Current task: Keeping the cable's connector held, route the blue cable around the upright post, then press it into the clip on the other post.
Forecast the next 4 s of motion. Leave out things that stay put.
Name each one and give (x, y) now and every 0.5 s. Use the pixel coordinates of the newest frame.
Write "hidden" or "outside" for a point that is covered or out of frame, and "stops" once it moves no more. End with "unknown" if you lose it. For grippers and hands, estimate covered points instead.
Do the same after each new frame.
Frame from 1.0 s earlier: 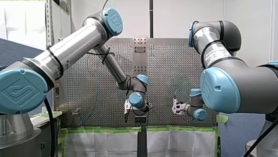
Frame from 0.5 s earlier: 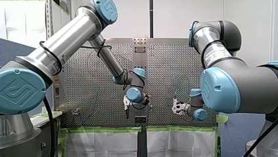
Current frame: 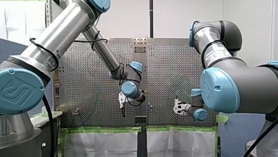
thin blue cable: (109, 89) (108, 90) (107, 91) (106, 92) stops
robot's left gripper: (144, 98) (140, 93) (137, 90) (132, 87) stops
robot's right gripper: (181, 105) (186, 105) (190, 97) (187, 85) (186, 80) stops

